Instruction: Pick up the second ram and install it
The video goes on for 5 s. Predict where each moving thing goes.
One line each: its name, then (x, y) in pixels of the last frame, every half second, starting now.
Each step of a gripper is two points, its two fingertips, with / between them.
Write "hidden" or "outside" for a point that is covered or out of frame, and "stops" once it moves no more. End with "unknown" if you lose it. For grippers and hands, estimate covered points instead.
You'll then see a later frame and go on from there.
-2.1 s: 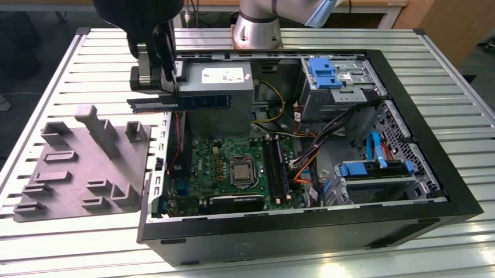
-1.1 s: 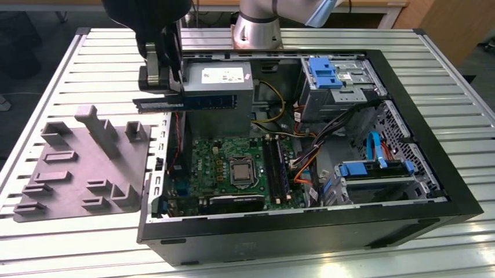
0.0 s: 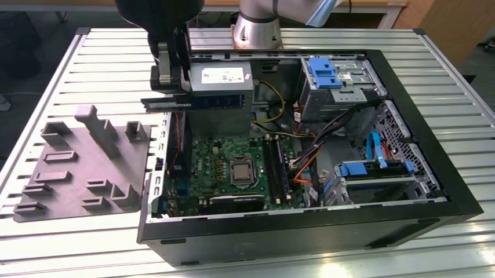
blue RAM stick: (193, 103) (197, 103) (200, 103) (203, 103) (206, 103) (209, 103) (212, 103) (215, 103) (217, 103) (220, 103) (223, 104)
gripper: (184, 104)/(184, 105) (188, 104)/(188, 105) (192, 103)/(192, 105) (195, 103)/(195, 104) (198, 103)/(198, 104) (201, 103)/(201, 104) (203, 103)/(203, 104) (206, 103)/(205, 104) (209, 104)/(209, 105) (213, 105)/(213, 106) (216, 105)/(217, 107)

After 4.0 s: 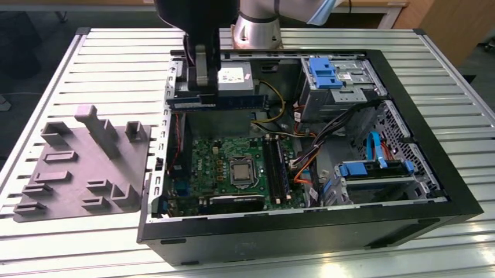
blue RAM stick: (217, 103) (220, 103) (223, 104) (225, 105) (228, 106) (229, 106) (230, 107) (230, 108) (231, 109) stops
gripper: (209, 104)/(209, 105) (213, 105)/(213, 106) (216, 105)/(217, 107) (219, 106)/(219, 107) (220, 107)/(220, 108) (221, 108)/(221, 109) (222, 108)/(222, 109) (223, 109)/(223, 110) stops

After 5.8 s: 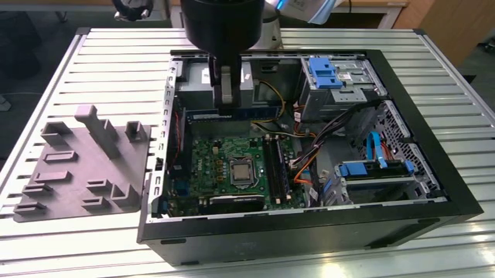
blue RAM stick: (233, 114) (236, 116) (239, 117) (242, 119) (244, 121) (246, 122) (247, 123) (249, 124) (250, 125) stops
gripper: (226, 115)/(226, 116) (229, 117)/(229, 118) (232, 118)/(232, 119) (236, 119)/(236, 120) (239, 121)/(239, 122) (241, 122)/(241, 123) (242, 123)/(242, 124) (244, 124)/(244, 125) (245, 125)/(245, 126) stops

